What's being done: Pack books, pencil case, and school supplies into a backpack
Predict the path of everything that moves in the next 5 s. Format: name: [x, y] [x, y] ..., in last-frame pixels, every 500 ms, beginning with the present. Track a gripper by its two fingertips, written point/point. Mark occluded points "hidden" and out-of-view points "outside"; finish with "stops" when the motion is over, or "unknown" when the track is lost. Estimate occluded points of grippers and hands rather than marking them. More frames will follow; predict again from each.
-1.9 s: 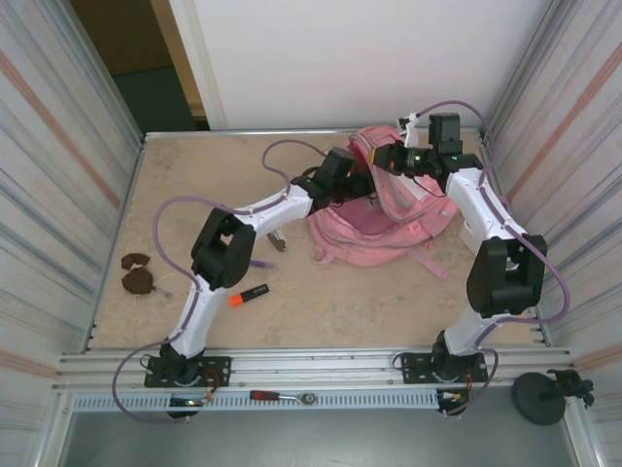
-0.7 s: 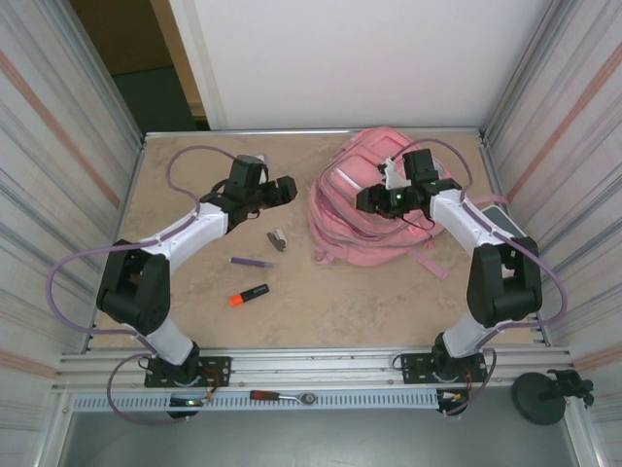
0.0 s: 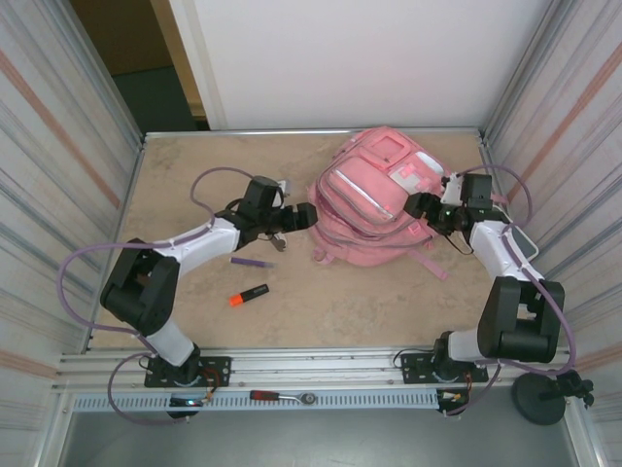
pink backpack: [380, 197] [380, 197] [372, 197] [363, 196] [357, 196] [359, 195] [361, 194] [363, 194] [348, 183] [341, 179] [346, 178]
robot's left gripper: [292, 218]/[315, 213] [299, 185]/[321, 178] [321, 209]/[339, 202] [360, 247]/[381, 248] [344, 240]/[365, 253] [277, 191]/[302, 186] [293, 186]/[312, 181] [307, 213]/[324, 213] [286, 216]/[309, 219] [254, 193]/[276, 187] [278, 192]/[286, 189]
robot's right gripper: [406, 204]/[423, 214] [412, 192]/[430, 209] [405, 174]/[422, 190] [376, 148]/[394, 159] [396, 150]/[420, 158] [366, 225]/[385, 228] [389, 232]/[402, 236] [410, 219]/[421, 225] [403, 182]/[417, 189] [381, 203]/[402, 208] [357, 226]/[385, 225]

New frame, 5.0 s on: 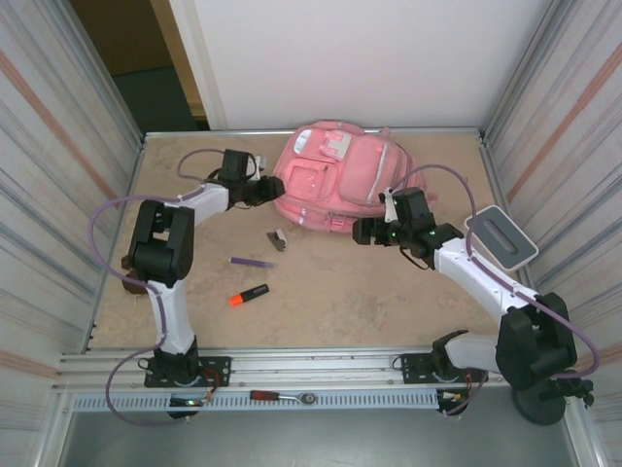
pink backpack: [346, 178] [350, 185] [352, 190] [352, 190] [353, 190] [352, 190] [352, 190] [351, 190] [347, 189] [341, 189] [337, 189]
robot's left gripper: [277, 192]/[286, 189] [288, 211]/[291, 210] [289, 218]/[292, 217] [289, 219]/[292, 218] [289, 219]/[292, 219] [288, 219]/[290, 219] [285, 219]/[288, 219] [285, 219]/[288, 218] [270, 201]/[272, 200] [264, 219]/[285, 213] [312, 228]/[330, 225]
robot's right gripper: [357, 226]/[385, 225] [358, 225]/[392, 222] [348, 236]/[377, 236] [341, 234]/[358, 234] [345, 235]/[355, 234] [353, 236]/[354, 236] [351, 236]/[354, 236] [352, 236]/[353, 236] [372, 237]/[372, 237] [356, 236]/[356, 236] [341, 239]/[341, 239]

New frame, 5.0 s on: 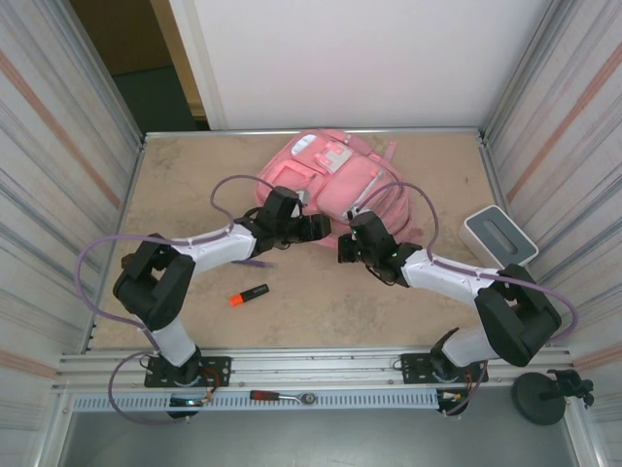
pink backpack: [337, 189] [336, 189] [331, 190] [330, 188] [328, 187] [327, 193] [326, 196] [330, 191] stops
robot's left gripper: [312, 228]/[330, 225] [320, 222]/[322, 221] [306, 212]/[307, 212] [290, 196]/[290, 196] [271, 191]/[282, 188] [295, 220]/[316, 220] [296, 227]/[311, 227] [294, 222]/[310, 222] [286, 215]/[305, 215] [291, 211]/[306, 207] [294, 206]/[304, 201]
robot's right gripper: [341, 239]/[341, 239] [348, 241]/[348, 241] [368, 233]/[368, 233] [355, 225]/[355, 225] [360, 226]/[360, 226] [337, 235]/[337, 235] [358, 235]/[358, 235] [379, 221]/[379, 221] [376, 220]/[376, 220] [371, 223]/[371, 223] [370, 225]/[370, 225]

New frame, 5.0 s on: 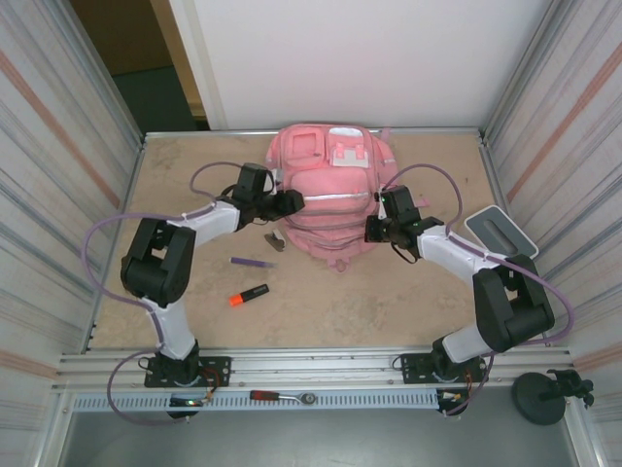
pink backpack: [331, 191] [333, 190] [333, 189] [341, 190] [347, 191] [348, 192] [349, 192] [349, 193] [357, 190] stops
robot's left gripper: [294, 206]/[304, 201] [289, 195]/[290, 194] [289, 196]/[289, 196] [291, 193]/[292, 193] [293, 187]/[294, 187] [292, 185]/[299, 186] [271, 208]/[291, 205] [302, 236]/[318, 233] [310, 227]/[311, 227] [295, 216]/[295, 216] [291, 213]/[291, 213]
robot's right gripper: [370, 225]/[370, 225] [377, 221]/[377, 221] [384, 207]/[384, 207] [385, 211]/[385, 211] [380, 223]/[380, 223] [391, 213]/[391, 213] [374, 217]/[374, 217] [366, 219]/[366, 219] [385, 222]/[385, 222] [398, 214]/[398, 214] [412, 204]/[424, 210]

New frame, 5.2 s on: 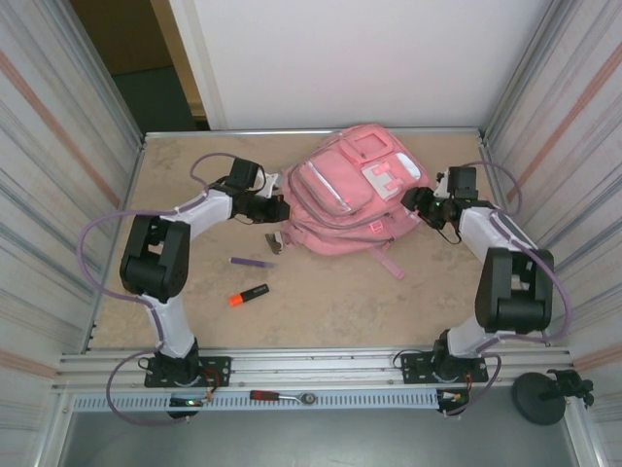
robot's left gripper: [291, 214]/[291, 214] [291, 211]/[292, 211] [266, 184]/[283, 182] [299, 213]/[331, 218] [308, 211]/[341, 215] [308, 214]/[340, 213] [309, 215]/[342, 212] [309, 213]/[342, 210] [311, 216]/[331, 214] [317, 219]/[325, 218] [321, 219]/[323, 219]
robot's right gripper: [406, 199]/[419, 209] [400, 198]/[402, 201] [399, 207]/[399, 207] [389, 206]/[389, 206] [388, 207]/[388, 207] [388, 209]/[388, 209] [387, 210]/[387, 210] [386, 209]/[386, 209] [387, 210]/[387, 210] stops

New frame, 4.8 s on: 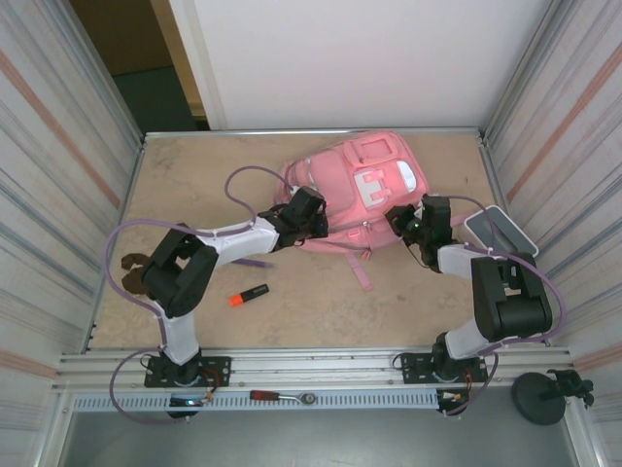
pink backpack: [352, 194] [357, 193] [359, 192] [361, 193] [363, 196] [366, 200] [364, 208] stops
robot's left gripper: [320, 221]/[323, 221] [320, 217]/[322, 217] [322, 220]/[322, 220] [329, 225]/[329, 226] [326, 226]/[327, 226] [310, 219]/[311, 220] [329, 242]/[330, 242] [338, 251]/[339, 252] [337, 251]/[338, 251] [316, 238]/[317, 239] [314, 221]/[314, 222]
robot's right gripper: [389, 211]/[389, 211] [399, 203]/[399, 203] [400, 194]/[410, 202] [355, 209]/[368, 217] [357, 213]/[358, 214] [382, 218]/[383, 219] [388, 215]/[391, 217] [391, 230]/[405, 237] [387, 230]/[397, 235] [403, 230]/[403, 230] [397, 229]/[398, 229]

